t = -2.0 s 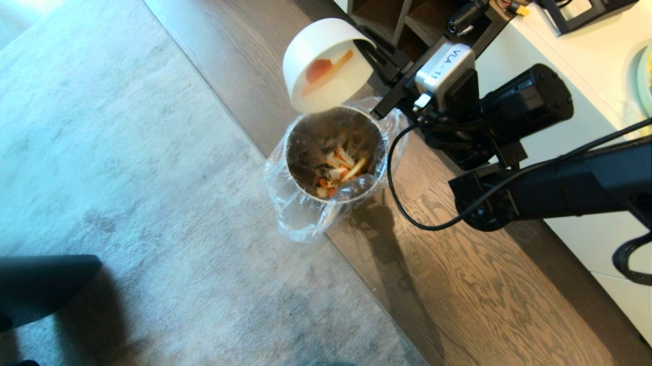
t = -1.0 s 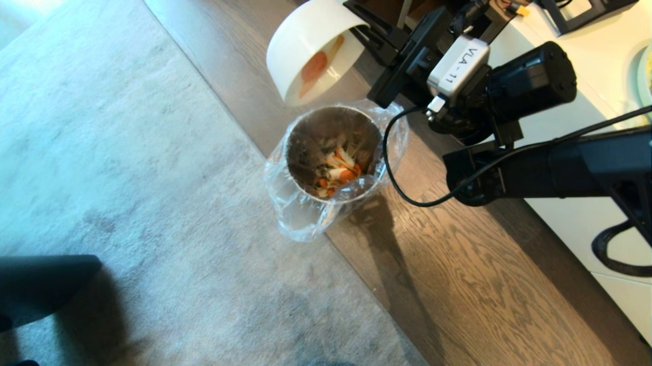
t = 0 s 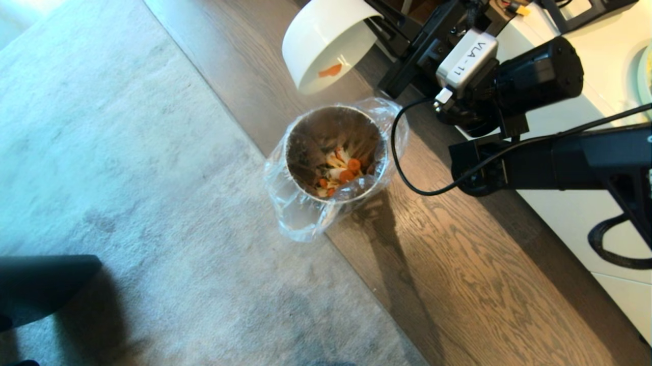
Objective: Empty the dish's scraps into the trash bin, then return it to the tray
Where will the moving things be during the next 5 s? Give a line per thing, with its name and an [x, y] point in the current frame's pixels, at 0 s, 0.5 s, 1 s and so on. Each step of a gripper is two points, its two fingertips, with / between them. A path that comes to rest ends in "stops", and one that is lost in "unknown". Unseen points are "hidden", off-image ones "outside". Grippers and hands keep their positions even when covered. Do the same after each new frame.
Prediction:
white bowl: [330, 41] [330, 19] [329, 4] [322, 0] [315, 0] [311, 0] hidden hidden hidden hidden hidden
orange carrot peel: [330, 71] [331, 45] [334, 19] [327, 1] hidden hidden hidden hidden hidden hidden hidden

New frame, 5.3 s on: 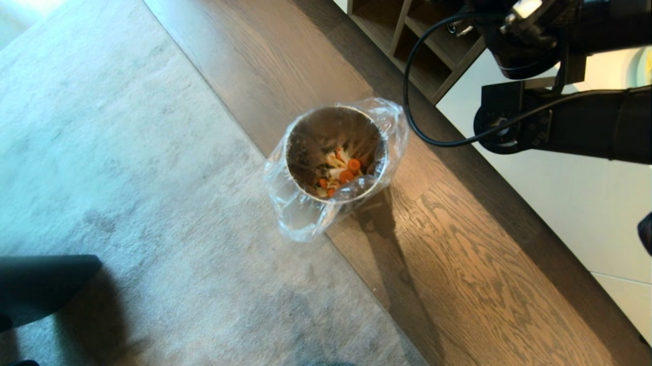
white bowl: hidden hidden hidden hidden hidden [400, 41] [443, 72] [468, 115] [517, 153] [593, 207] [620, 279]
robot's right gripper: outside outside outside outside outside [423, 13]/[425, 12] [466, 60]/[468, 59] [483, 97]/[485, 96] [539, 144]/[541, 143] [623, 196]/[625, 195] outside

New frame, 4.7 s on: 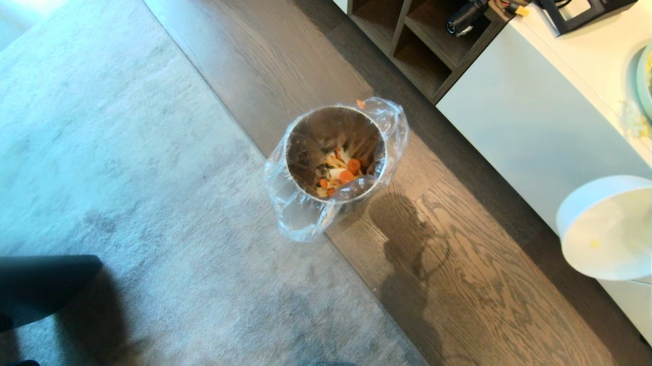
white bowl: [619, 229] [621, 304] [621, 362] stops
round carrot slice: [354, 166] [354, 166] [354, 166] [354, 166] [354, 166] [354, 166] [353, 170] [352, 183] [351, 198] hidden hidden
orange carrot peel: [361, 104] [361, 104] [361, 104] [361, 104] [361, 104] [361, 104] [360, 110] [357, 128] [355, 147] [354, 165] [354, 181]

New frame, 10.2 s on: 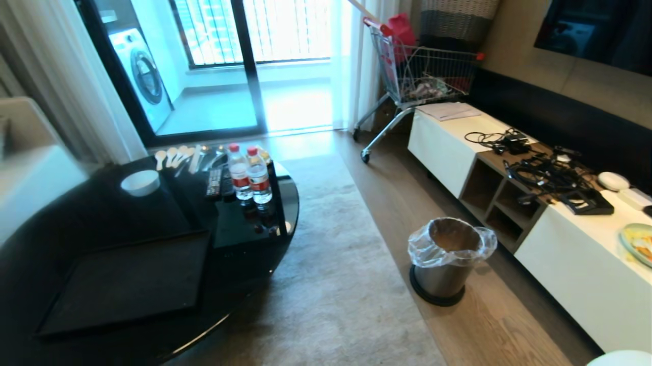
white bowl: [624, 365] [624, 365] [624, 365] [624, 365] [624, 365] [624, 365] [625, 365] [628, 365] [623, 346] [543, 304] [437, 274]
robot's right gripper: outside outside outside outside outside outside outside outside outside [542, 269]/[542, 268] [431, 252]/[432, 251]

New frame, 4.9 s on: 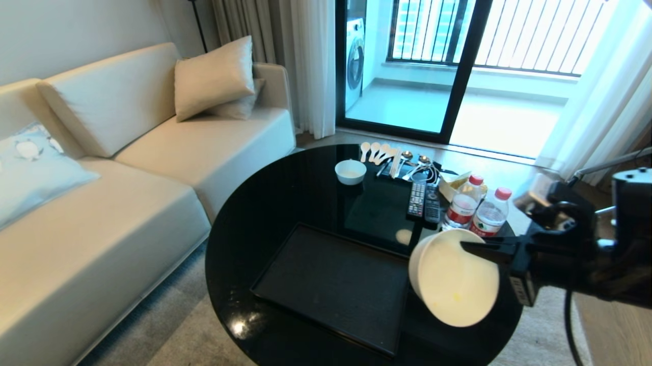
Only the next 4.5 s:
white bowl: [454, 278] [393, 266] [383, 279] [376, 285] stops
robot's right gripper: [455, 256]/[456, 255] [403, 268]/[405, 267] [394, 288]/[395, 288] [386, 294]/[388, 294] [385, 298]/[386, 298] [381, 303]/[391, 302] [369, 287]/[397, 287] [369, 260]/[406, 256] [401, 242]/[423, 238] [461, 226]/[462, 226]

